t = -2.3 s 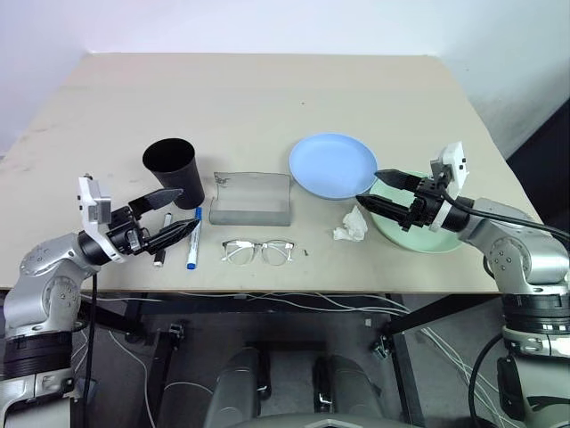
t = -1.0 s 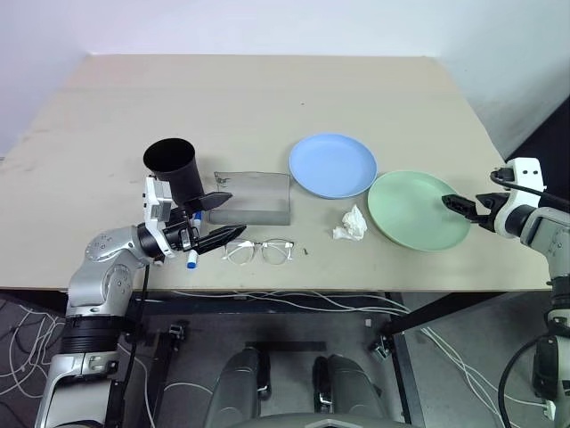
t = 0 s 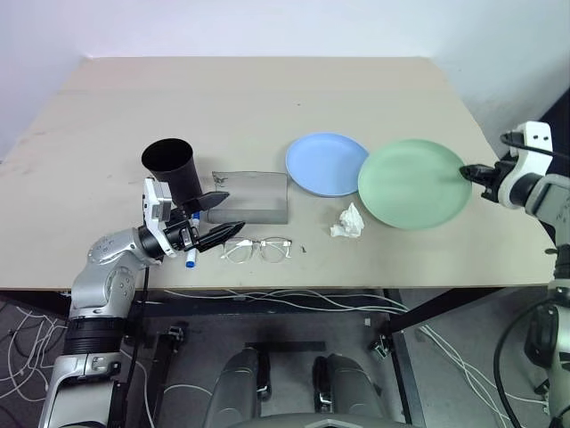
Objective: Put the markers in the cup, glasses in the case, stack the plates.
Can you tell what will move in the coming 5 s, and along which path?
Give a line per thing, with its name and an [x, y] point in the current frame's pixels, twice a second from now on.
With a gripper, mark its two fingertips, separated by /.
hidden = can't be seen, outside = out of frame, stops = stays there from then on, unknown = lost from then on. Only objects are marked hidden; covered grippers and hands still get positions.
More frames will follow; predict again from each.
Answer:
green plate: [414, 184] [367, 153] [336, 159] [328, 160] [326, 159] [325, 159] [325, 159] [324, 158] [322, 157] stops
crumpled white tissue: [348, 222] [351, 223] [351, 221] [347, 220] [344, 219] [345, 220] [350, 204] [345, 182] [336, 160] [331, 149] [330, 148]
left gripper: [230, 193]/[246, 222] [221, 195]/[239, 223] [210, 191]/[230, 219] [212, 192]/[232, 220] [202, 191]/[223, 219] [194, 192]/[216, 219] [188, 192]/[211, 218] [185, 192]/[209, 218] [183, 193]/[207, 218] [170, 199]/[196, 224] [161, 211]/[186, 239]
right gripper: [460, 169]/[465, 169] [410, 143]/[413, 138] [370, 147]/[375, 149] [365, 134]/[391, 131] [341, 188]/[361, 168] [330, 227]/[349, 204] [340, 208]/[349, 198] [333, 179]/[345, 172] [317, 150]/[338, 143] [276, 177]/[290, 165] [245, 237]/[250, 217]

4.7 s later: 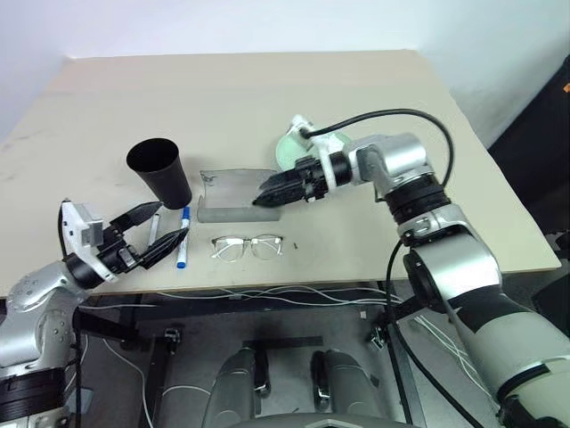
green plate: [319, 156] [319, 156] [313, 154] [310, 154] [310, 154] [306, 154] [306, 154] [297, 153] [305, 152] stops
crumpled white tissue: [330, 148] [330, 148] [325, 147] [322, 147] [322, 147] hidden [319, 147] hidden [316, 145] stops
eyeglasses: [248, 247] [248, 247] [242, 248] [239, 246] [237, 228] [224, 177] [216, 205] [214, 195] [218, 180] [222, 185] [227, 196]
grey glasses case: [239, 196] [239, 196] [232, 196] [229, 197] [229, 197] [226, 197] [226, 197] [219, 193] [228, 190] stops
black-capped marker: [152, 240] [151, 239] [144, 243] [142, 243] [142, 243] [140, 245] [141, 243] [134, 240] [144, 234] stops
blue-capped marker: [183, 237] [183, 237] [177, 239] [175, 239] [175, 239] [172, 240] [173, 239] [166, 235] [175, 231] stops
left gripper: [163, 203]/[189, 228] [159, 216]/[183, 246] [166, 218]/[190, 247] [167, 220]/[191, 249] [166, 223]/[191, 252] [161, 228]/[186, 256] [155, 235]/[183, 264] [150, 239]/[180, 267] [149, 232]/[178, 261] [147, 238]/[175, 266] [146, 238]/[175, 266]
right gripper: [252, 203]/[259, 187] [240, 259]/[243, 236] [238, 255]/[241, 238] [235, 254]/[237, 238] [232, 226]/[235, 220] [220, 177]/[223, 171] [212, 202]/[216, 198] [208, 193]/[212, 188] [212, 181]/[216, 177] [216, 187]/[220, 183] [224, 198]/[227, 193]

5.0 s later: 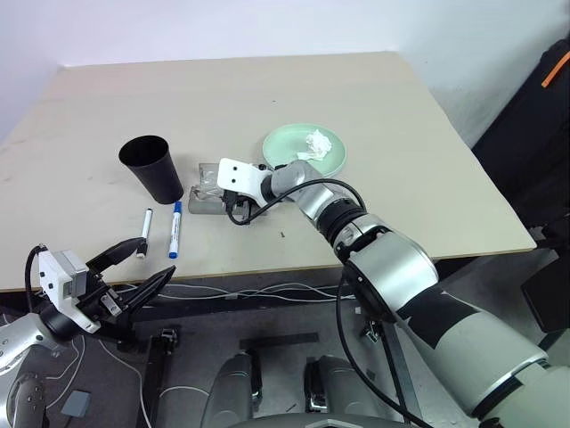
eyeglasses: [227, 196] [232, 198] [232, 199] [232, 200] [232, 200] [232, 200] [229, 202] [231, 202] [231, 202] [233, 202] [240, 202]
left gripper: [146, 238]/[175, 266] [146, 234]/[177, 263] [147, 234]/[178, 262] [143, 225]/[175, 250] [139, 216]/[172, 236] [137, 208]/[171, 223] [154, 203]/[187, 214] [165, 198]/[195, 207] [184, 202]/[213, 212] [190, 197]/[218, 208] [199, 200]/[226, 211]
right gripper: [224, 198]/[227, 193] [227, 202]/[230, 194] [219, 198]/[226, 180] [224, 185]/[232, 167] [245, 186]/[251, 176] [256, 193]/[263, 189] [256, 207]/[263, 202] [261, 205]/[267, 201] [265, 212]/[271, 208] stops

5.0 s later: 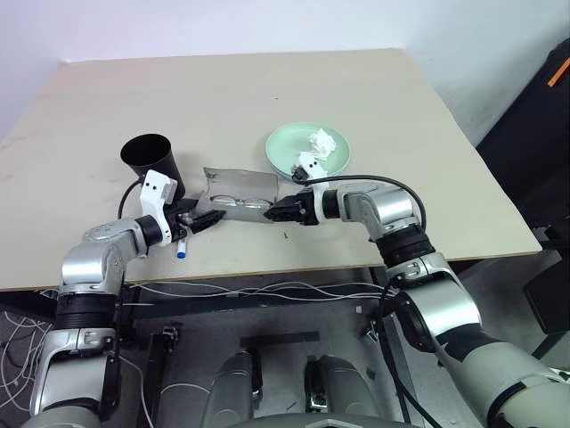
eyeglasses: [240, 202] [248, 213] [249, 216] [248, 227] stops
grey glasses case: [239, 195] [243, 204] [246, 208] [243, 216] stops
left gripper: [199, 200]/[226, 211] [204, 216]/[228, 227] [204, 214]/[226, 226] [203, 237]/[225, 250] [199, 233]/[222, 246] [195, 231]/[219, 243] [184, 230]/[208, 243] [166, 235]/[191, 247] [161, 244]/[187, 255] [160, 240]/[186, 251] [157, 236]/[184, 247]
right gripper: [263, 214]/[269, 210] [270, 219]/[276, 214] [273, 227]/[280, 222] [273, 226]/[279, 220] [273, 236]/[281, 227] [269, 241]/[285, 222] [279, 230]/[295, 210] [264, 183]/[281, 165] [250, 206]/[264, 186] [242, 229]/[253, 206] [238, 229]/[249, 206]

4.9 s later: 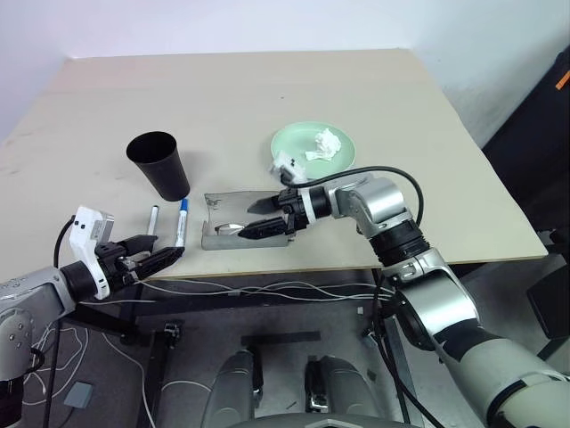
grey glasses case: [244, 220] [244, 220] [244, 221] [245, 231] stops
black-capped marker: [151, 230] [151, 230] [151, 230] [151, 230] [151, 230] [151, 230] [143, 233] [121, 213] [78, 161] [72, 114] [123, 82]
left gripper: [158, 236]/[184, 248] [155, 235]/[182, 245] [154, 233]/[182, 243] [149, 232]/[177, 241] [121, 218]/[158, 222] [127, 224]/[163, 230] [134, 229]/[152, 230] [119, 209]/[128, 208] [75, 158]/[84, 157] [67, 111]/[77, 110] [117, 79]/[127, 80]
right gripper: [237, 235]/[247, 210] [244, 208]/[257, 190] [246, 207]/[259, 191] [243, 238]/[254, 216] [247, 239]/[257, 214] [254, 232]/[265, 209] [256, 230]/[268, 207] [261, 217]/[273, 192] [270, 186]/[283, 157] [275, 179]/[287, 144] [272, 185]/[285, 150]

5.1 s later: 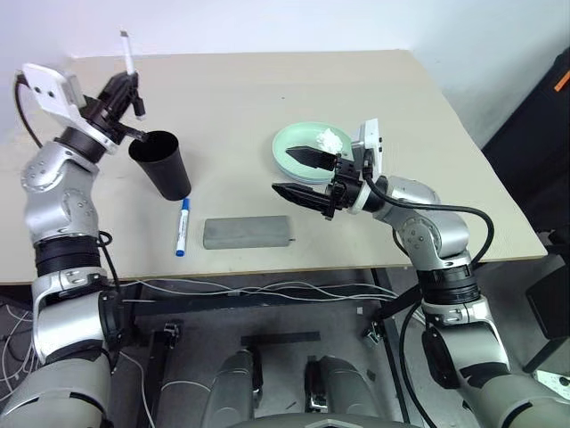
black-capped marker: [133, 76] [149, 111] [167, 152] hidden [161, 170] stops
blue-capped marker: [183, 227] [183, 227] [183, 227] [182, 227] [184, 226] [184, 226] [184, 226] [179, 227] [161, 235] [128, 226] [142, 189]
left gripper: [127, 73]/[137, 74] [143, 105]/[152, 106] [141, 103]/[166, 111] [118, 108]/[159, 121] [93, 150]/[137, 156] [124, 175]/[162, 181] [155, 201]/[186, 205] [175, 220]/[186, 220] [160, 226]/[170, 227] [131, 214]/[141, 217] [144, 177]/[154, 183]
right gripper: [272, 185]/[285, 151] [280, 185]/[295, 150] [281, 187]/[296, 151] [280, 189]/[295, 153] [282, 184]/[296, 148] [285, 185]/[299, 150] [288, 186]/[303, 151] [289, 188]/[304, 153] [286, 191]/[300, 155] [281, 187]/[293, 152] [282, 182]/[295, 145]

